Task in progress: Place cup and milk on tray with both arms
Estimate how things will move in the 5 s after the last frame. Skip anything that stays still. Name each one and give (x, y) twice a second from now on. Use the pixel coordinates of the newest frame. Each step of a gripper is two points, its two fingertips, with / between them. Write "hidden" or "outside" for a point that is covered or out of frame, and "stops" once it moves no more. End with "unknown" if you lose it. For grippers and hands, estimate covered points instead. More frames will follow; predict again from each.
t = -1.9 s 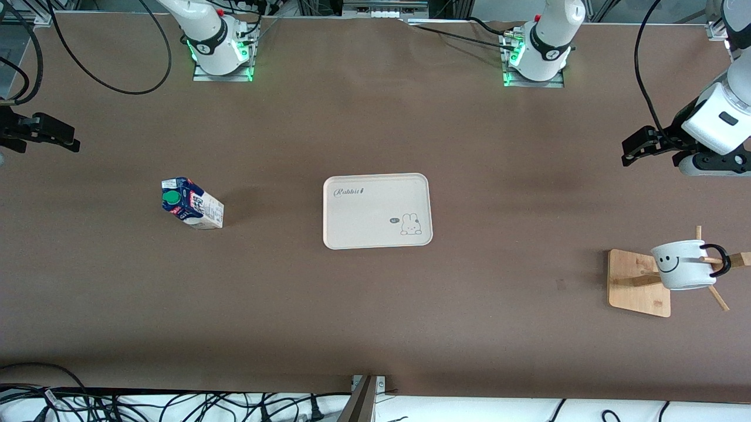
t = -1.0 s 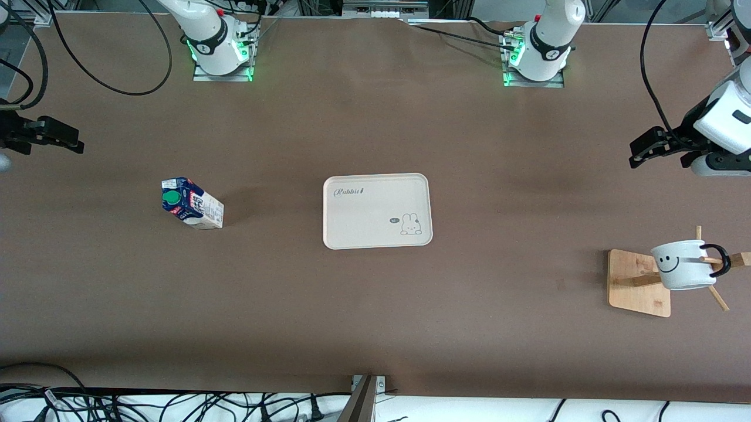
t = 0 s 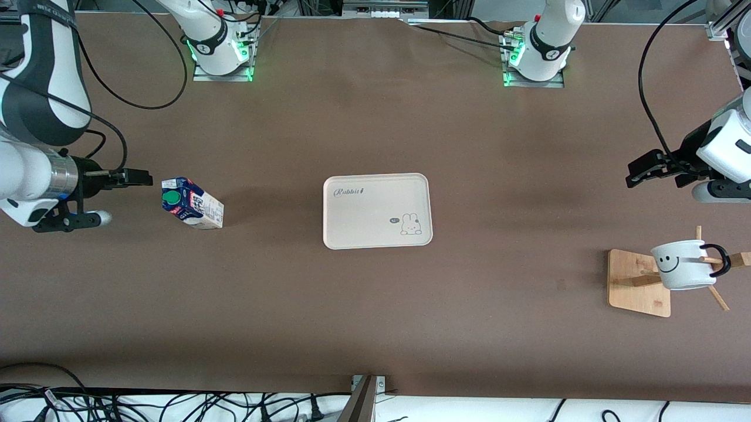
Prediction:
blue and white milk carton: (194, 205) (194, 205) (194, 205) (194, 205) (194, 205) (194, 205) (194, 205) (194, 205) (194, 204) (192, 198) (187, 177)
robot's left gripper: (629, 184)/(674, 184) (625, 192)/(669, 192) (630, 219)/(672, 216) (630, 225)/(671, 216) (621, 210)/(659, 202) (628, 213)/(662, 201) (640, 222)/(671, 209) (645, 225)/(673, 211) stops
robot's right gripper: (112, 185)/(149, 181) (137, 200)/(172, 195) (148, 203)/(184, 198) (152, 197)/(186, 192) (154, 193)/(187, 188) (156, 192)/(189, 187) (162, 191)/(187, 187) (166, 191)/(187, 188) (169, 191)/(185, 188) (166, 186)/(183, 184) (153, 161)/(171, 158)

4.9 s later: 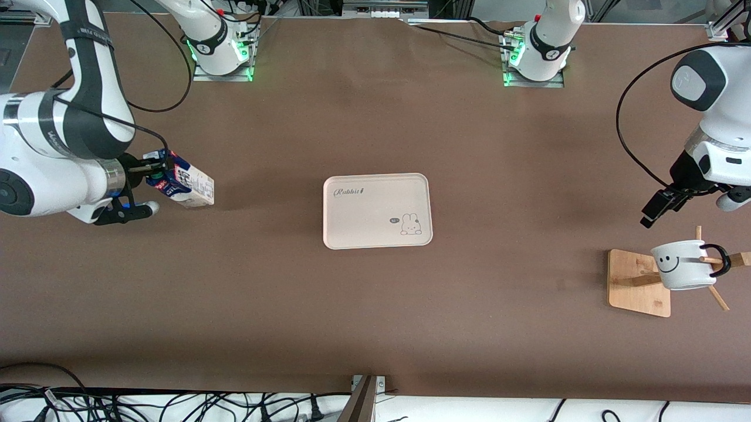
blue and white milk carton: (182, 179) (213, 164) (274, 177) (330, 190) (338, 198) (345, 201) (348, 201) (346, 206) stops
white smiley mug: (686, 265) (686, 265) (686, 265) (686, 265) (687, 266) (690, 272) (691, 274) (682, 267) (676, 259) (672, 247) (662, 226)
robot's left gripper: (645, 226)/(671, 211) (645, 226)/(671, 211) (643, 226)/(667, 211) (652, 252)/(673, 237) (657, 269)/(677, 254) (653, 271)/(662, 264) (657, 269)/(659, 267) (650, 260)/(652, 259) (642, 249)/(645, 248) (637, 228)/(640, 227) (633, 210)/(637, 209)
robot's right gripper: (153, 165)/(171, 163) (185, 146)/(203, 142) (247, 158)/(263, 153) (308, 163)/(324, 157) (317, 175)/(332, 172) (327, 180)/(342, 177) (329, 176)/(344, 173) (311, 184)/(344, 179) (307, 171)/(342, 165) (268, 157)/(307, 155) (183, 156)/(229, 160)

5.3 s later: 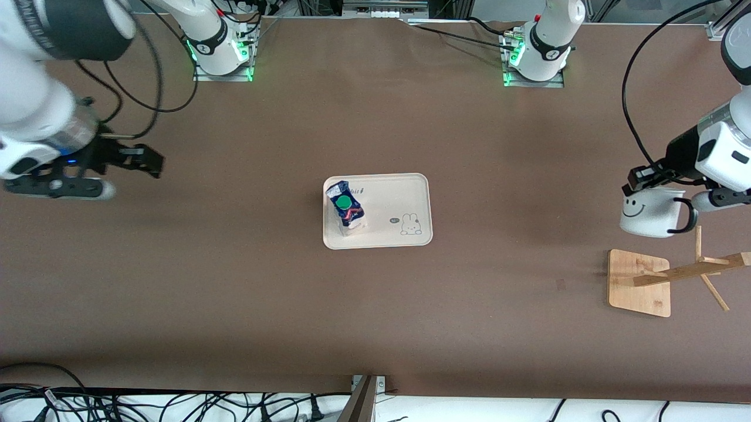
white smiley mug: (654, 212) (617, 185) hidden hidden hidden hidden hidden (427, 184) (426, 184) (418, 188) (410, 193)
robot's left gripper: (625, 193)/(629, 192) (591, 155)/(594, 155) (560, 136)/(564, 137) (502, 142)/(506, 142) (461, 169)/(464, 169) (432, 164)/(435, 164) (431, 181)/(434, 180) (416, 174)/(419, 174) (414, 174)/(417, 173) (397, 182)/(400, 181) (393, 184)/(395, 183)
robot's right gripper: (110, 169)/(160, 173) (53, 172)/(104, 175) (43, 174)/(90, 178) (40, 171)/(87, 175) (59, 173)/(106, 175) (59, 174)/(106, 176) (44, 170)/(92, 173) (51, 154)/(100, 157) (34, 164)/(83, 169) (44, 168)/(92, 172) (45, 168)/(93, 172)

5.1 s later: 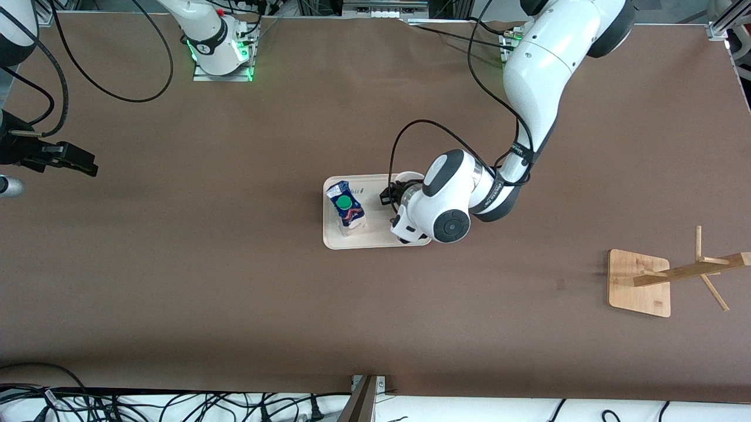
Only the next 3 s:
robot's left gripper: (392, 184)/(395, 182) (387, 192)/(411, 184) (425, 199)/(461, 191) (495, 190)/(538, 192) (588, 178)/(638, 189) (630, 160)/(680, 168) (623, 156)/(674, 163)
robot's right gripper: (45, 168)/(93, 172) (45, 168)/(92, 173) (38, 166)/(83, 174) (35, 166)/(79, 174) (36, 166)/(81, 174) (29, 172)/(73, 181) (31, 166)/(76, 174)

